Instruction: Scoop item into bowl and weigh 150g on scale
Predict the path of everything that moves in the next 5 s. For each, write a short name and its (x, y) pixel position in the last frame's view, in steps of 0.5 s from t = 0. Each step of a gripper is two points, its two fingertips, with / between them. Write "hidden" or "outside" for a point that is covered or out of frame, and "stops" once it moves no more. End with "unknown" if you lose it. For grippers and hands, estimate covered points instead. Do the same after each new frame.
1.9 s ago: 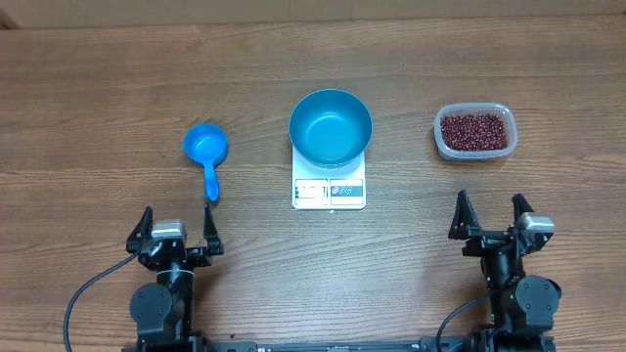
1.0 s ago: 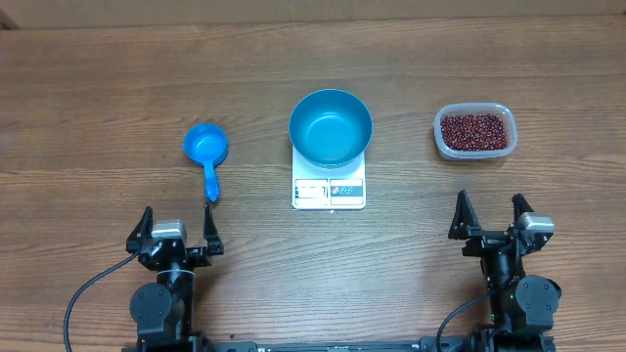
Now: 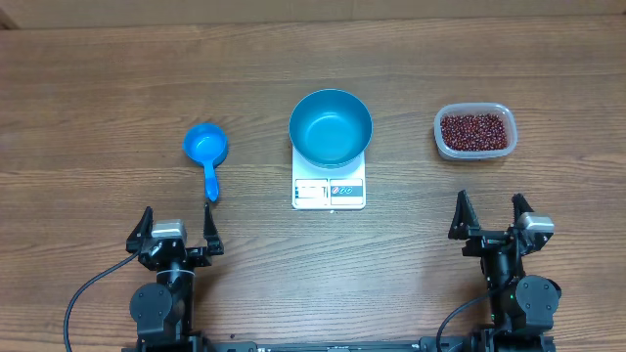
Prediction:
blue measuring scoop: (206, 153) (206, 153) (206, 153) (206, 153) (206, 153) (206, 153) (207, 152) (210, 148) (212, 144) (214, 140) (213, 138)
robot's left gripper: (153, 210)/(206, 205) (153, 210)/(206, 205) (142, 195)/(202, 195) (139, 156)/(200, 149) (178, 146)/(209, 139) (188, 167)/(216, 160) (189, 167)/(212, 157) (212, 167)/(226, 160) (219, 159)/(226, 155) (222, 164)/(229, 161) (220, 158)/(230, 153)

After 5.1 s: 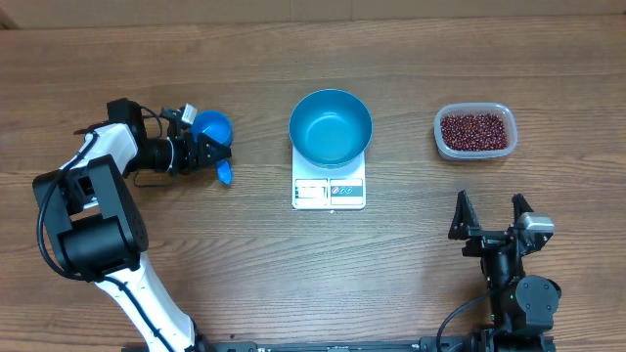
robot's left gripper: (219, 157)/(230, 152) (218, 155)/(227, 149) (219, 146)/(222, 142) (229, 147)/(232, 144) (219, 151)/(230, 140) (225, 157)/(238, 139) (226, 160)/(241, 137) (229, 165)/(245, 143) (229, 158)/(242, 143) (231, 153)/(238, 142) (237, 152)/(246, 142)

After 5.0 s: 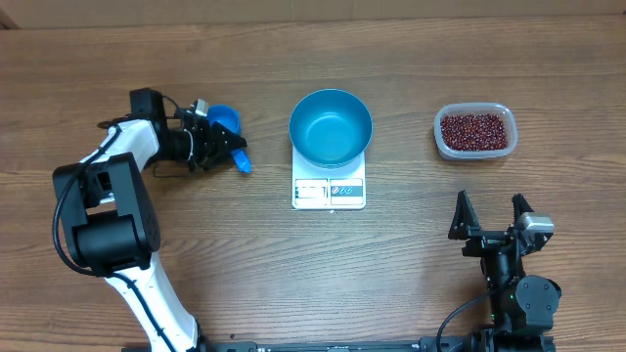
blue measuring scoop: (222, 132) (223, 130) (223, 130) (221, 129) (219, 130) (218, 127) (209, 106) (208, 76) (236, 62) (264, 48) (291, 45)
robot's left gripper: (237, 152)/(246, 142) (241, 149)/(246, 144) (242, 151)/(246, 146) (231, 151)/(236, 145) (232, 148)/(235, 146) (237, 142)/(238, 141) (225, 124)/(225, 124) (216, 90)/(216, 90) (246, 92)/(246, 92) (276, 79)/(276, 79) (311, 77)/(311, 77)
robot's right gripper: (462, 194)/(513, 197) (462, 194)/(513, 197) (462, 194)/(513, 196) (462, 194)/(513, 197) (462, 194)/(513, 196) (462, 194)/(513, 196) (462, 194)/(513, 196) (463, 194)/(514, 196) (460, 190)/(515, 183) (473, 158)/(534, 143) (432, 139)/(458, 126)

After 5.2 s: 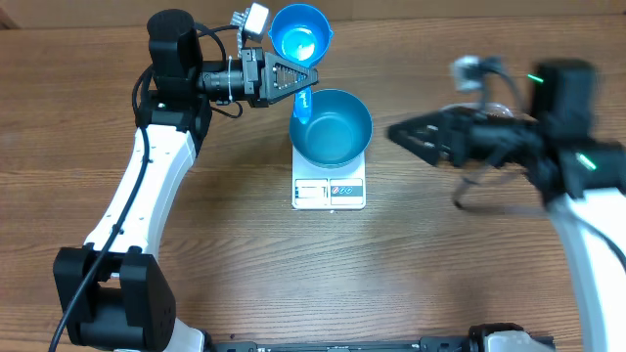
blue measuring scoop: (301, 47) (309, 47) (318, 54) (313, 52) (308, 50) (322, 52) (355, 58) (389, 65) (450, 97) (475, 106) (486, 106)
robot's left gripper: (316, 76)/(316, 76) (324, 78)/(324, 78) (332, 84)/(332, 84) (323, 79)/(323, 79) (323, 79)/(323, 79) (323, 79)/(323, 78) (317, 79)/(322, 69) (288, 80)/(296, 68) (282, 109)/(302, 98) (303, 123)/(304, 123) (335, 172)/(335, 172)
robot's right gripper: (388, 134)/(401, 127) (320, 136)/(320, 130) (301, 116)/(304, 114) (309, 107)/(311, 107) (308, 110)/(309, 110) (308, 109)/(308, 109) (309, 102)/(310, 102) (377, 116)/(377, 116) (438, 158)/(438, 158) (469, 144)/(469, 144) (471, 143)/(471, 143)

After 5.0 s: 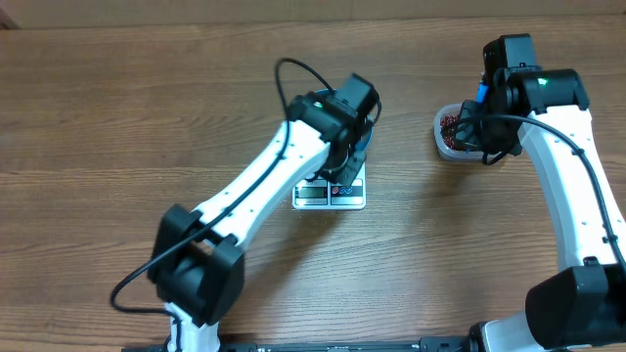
robot's left gripper: (335, 172)/(335, 172) (329, 187)/(329, 187) (318, 183)/(319, 183) (327, 194)/(327, 194) (329, 195)/(329, 195) (329, 188)/(329, 188) (329, 192)/(329, 192) (333, 194)/(333, 194) stops

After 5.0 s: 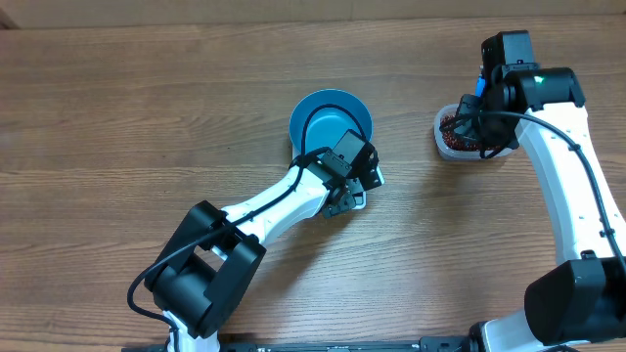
blue measuring scoop: (485, 102) (485, 102) (485, 102) (485, 102) (486, 100) (489, 93) stops
robot's left gripper: (334, 190)/(334, 190) (334, 190)/(334, 190) (331, 194)/(331, 194) (341, 182)/(341, 182) (285, 67)/(285, 67) (132, 46)/(133, 46) (141, 73)/(144, 73) (152, 142)/(163, 138) (126, 127)/(169, 111) stops
robot's right gripper: (471, 135)/(471, 135) (471, 135)/(471, 136) (470, 135)/(471, 135) (471, 135)/(471, 135) (470, 134)/(470, 134) (472, 120)/(472, 120) (475, 120)/(475, 120) (473, 119)/(473, 119) (472, 118)/(472, 118) (472, 119)/(472, 119) (473, 126)/(473, 126)

